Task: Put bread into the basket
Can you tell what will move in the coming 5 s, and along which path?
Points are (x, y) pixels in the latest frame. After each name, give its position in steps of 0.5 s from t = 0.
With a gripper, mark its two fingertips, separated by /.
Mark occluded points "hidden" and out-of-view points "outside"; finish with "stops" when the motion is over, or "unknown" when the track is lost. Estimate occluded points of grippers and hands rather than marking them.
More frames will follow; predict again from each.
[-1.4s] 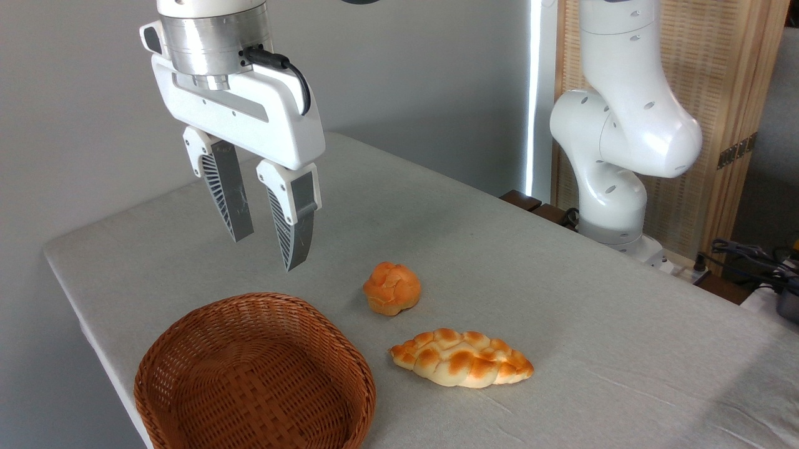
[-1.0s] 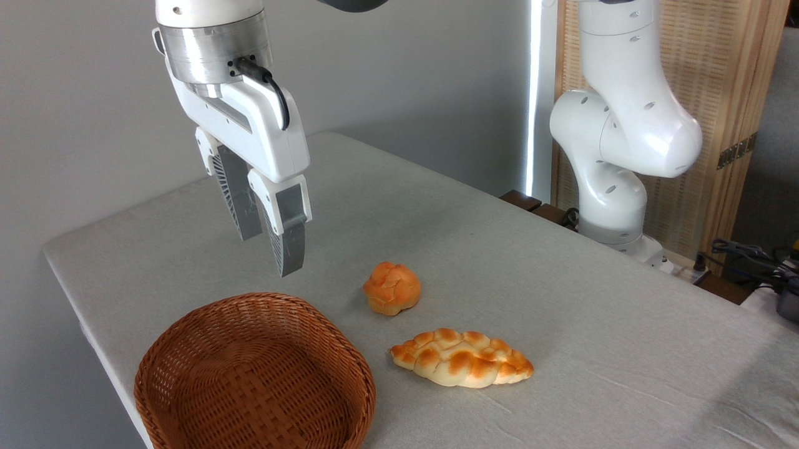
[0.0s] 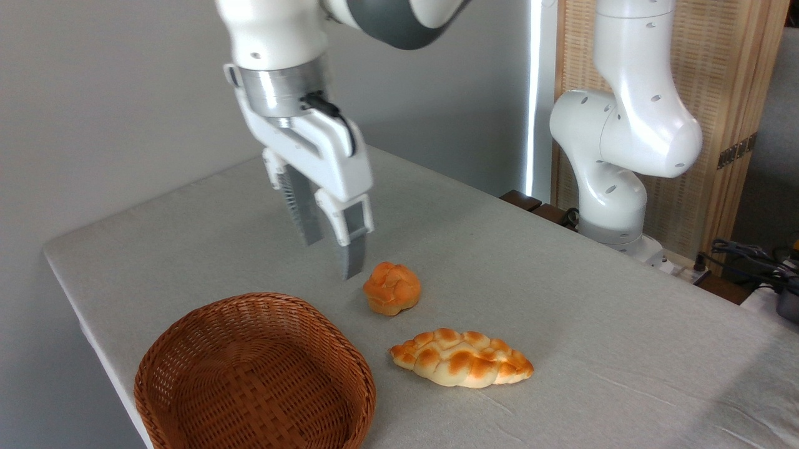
round orange bread roll: (392, 288) (392, 288) (392, 288) (394, 289) (395, 290) (397, 291) (396, 291) (393, 290) (390, 288) (306, 258) (251, 312)
robot gripper: (313, 242)/(353, 276) (382, 268)/(413, 296) (377, 263)/(403, 296) (380, 269)/(404, 302) (382, 276)/(405, 308) (384, 280)/(406, 314) (385, 284)/(405, 316) (386, 287)/(401, 311) (387, 291)/(395, 303) (301, 261)/(312, 276) (246, 317)/(260, 332)

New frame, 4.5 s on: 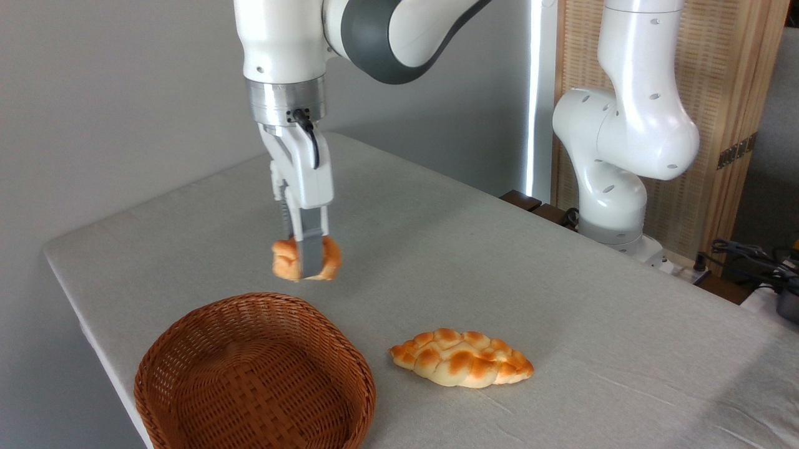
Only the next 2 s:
round orange bread roll: (306, 258) (251, 312) (249, 326) (247, 339) (245, 350)
robot gripper: (301, 261)/(312, 276) (246, 317)/(260, 332) (259, 291)/(279, 312) (272, 265)/(299, 292) (282, 244)/(315, 276)

